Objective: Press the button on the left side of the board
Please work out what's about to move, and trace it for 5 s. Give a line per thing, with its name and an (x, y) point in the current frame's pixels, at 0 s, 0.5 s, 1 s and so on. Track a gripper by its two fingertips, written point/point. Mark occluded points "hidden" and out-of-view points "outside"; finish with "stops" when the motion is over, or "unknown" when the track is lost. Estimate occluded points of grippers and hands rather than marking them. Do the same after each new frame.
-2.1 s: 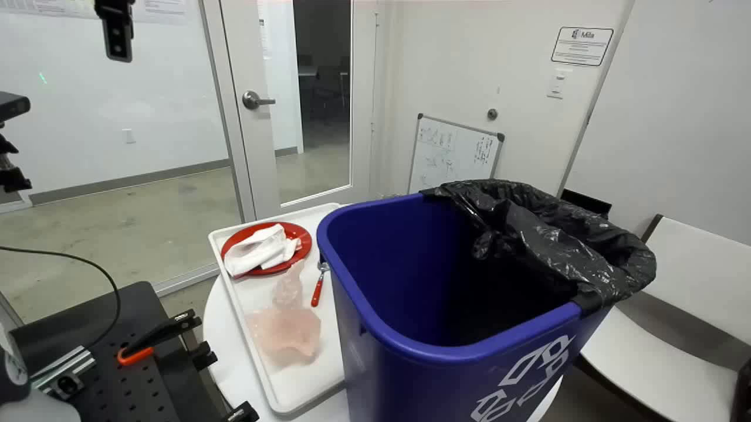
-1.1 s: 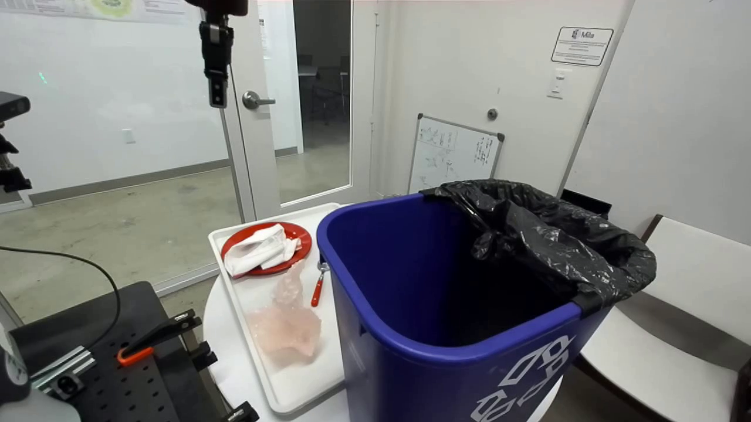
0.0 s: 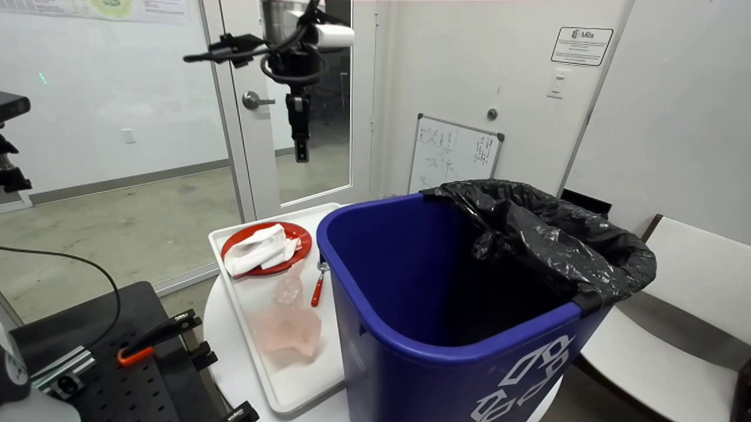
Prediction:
gripper: (305, 162)/(304, 145) (344, 195)/(340, 181) (344, 195)/(339, 180) (360, 204)/(342, 191) (373, 213)/(366, 208) (380, 221)/(379, 220) (377, 224)/(375, 223) (373, 244)/(371, 243) (365, 257)/(363, 255) (366, 267)/(365, 265) (370, 269)/(369, 267)

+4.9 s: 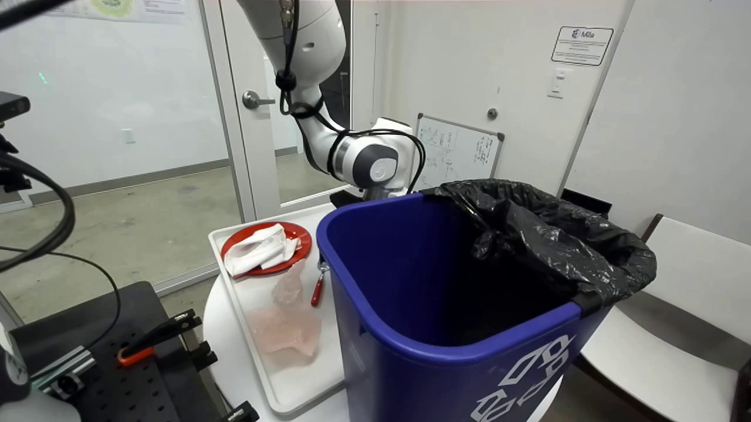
gripper: (370, 268)/(368, 266) (371, 274)/(369, 272) (373, 274)/(372, 272) (374, 276)/(372, 275) (374, 278)/(372, 276) (374, 280)/(373, 278) (374, 280)/(373, 278) (374, 280)/(373, 279) (375, 280)/(373, 278) (374, 279)/(374, 278) (391, 251)/(390, 249)

